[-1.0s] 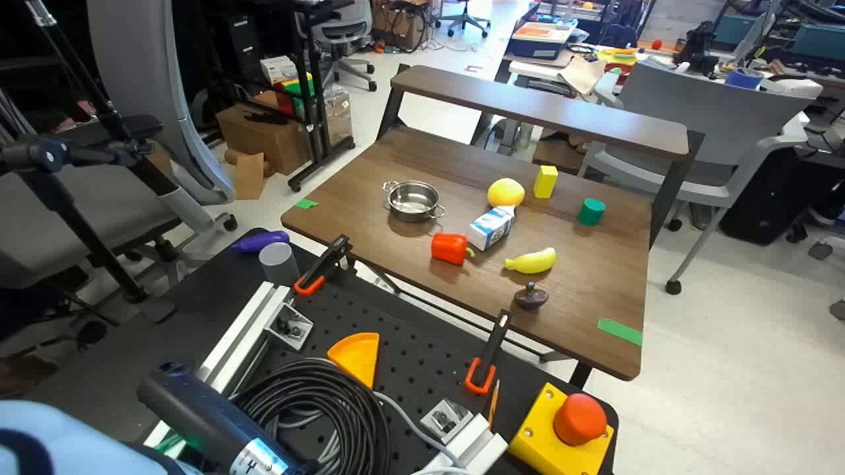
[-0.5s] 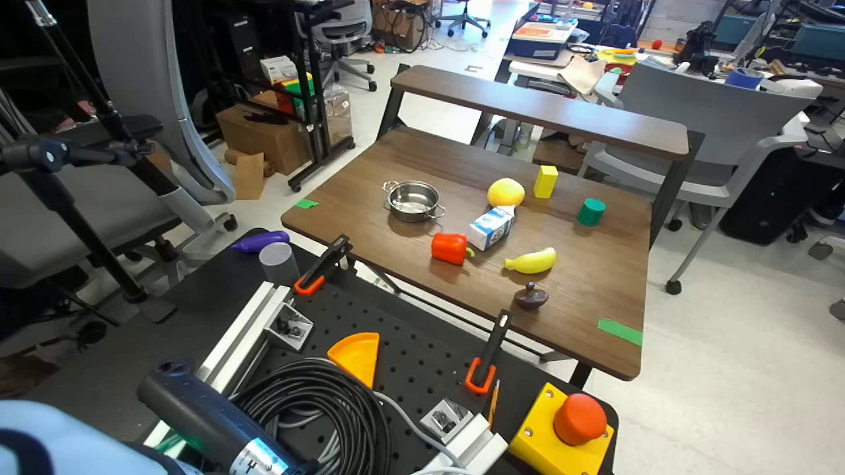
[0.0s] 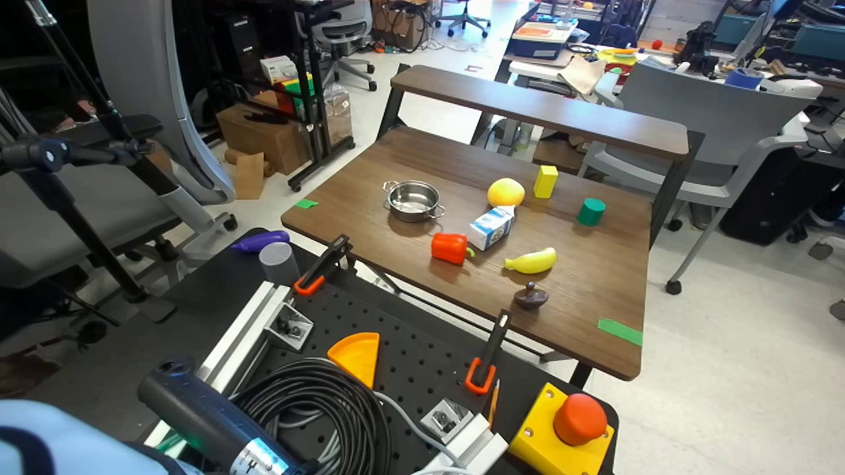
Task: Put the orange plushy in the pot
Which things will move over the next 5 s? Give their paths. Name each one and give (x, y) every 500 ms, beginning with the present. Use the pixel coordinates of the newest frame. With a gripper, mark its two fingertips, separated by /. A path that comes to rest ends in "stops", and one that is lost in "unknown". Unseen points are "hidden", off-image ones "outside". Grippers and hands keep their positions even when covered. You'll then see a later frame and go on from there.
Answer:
orange plush ball: (506, 194) (506, 194) (506, 194) (506, 194) (506, 194) (506, 194) (506, 194) (506, 194) (506, 194) (494, 193) (467, 196)
gripper: (777, 15)/outside (618, 100)/(535, 58) (575, 131)/(516, 99) (550, 153)/(503, 128) (556, 166)/(513, 145) (545, 191)/(503, 172) (533, 202)/(493, 183) (530, 205)/(491, 188) (517, 203)/(500, 195) (501, 201)/(490, 197) (473, 202)/(462, 199)

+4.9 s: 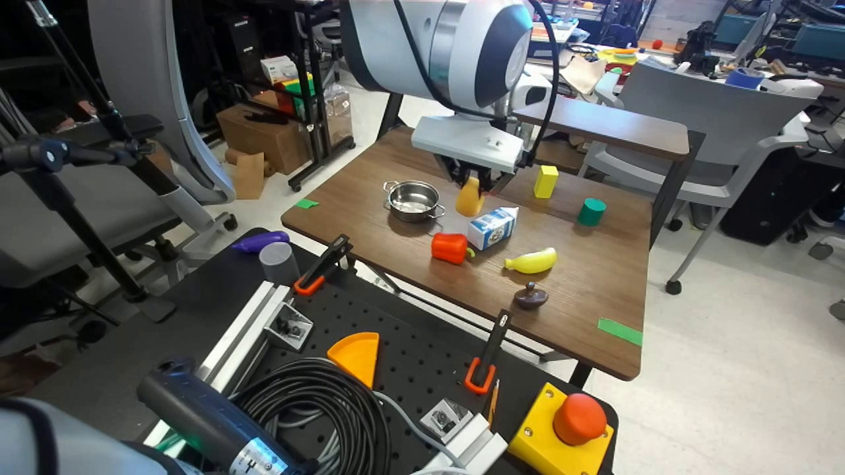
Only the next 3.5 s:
orange plush ball: (470, 197) (448, 192) (427, 187) (410, 183) (415, 181) (417, 185) (414, 191) (412, 190)
gripper: (477, 202)/(465, 199) (455, 193)/(443, 191) (428, 187)/(416, 186) (417, 185)/(405, 185) (422, 182)/(410, 182) (424, 187)/(412, 188) (429, 193)/(404, 194) (442, 190)/(396, 193)

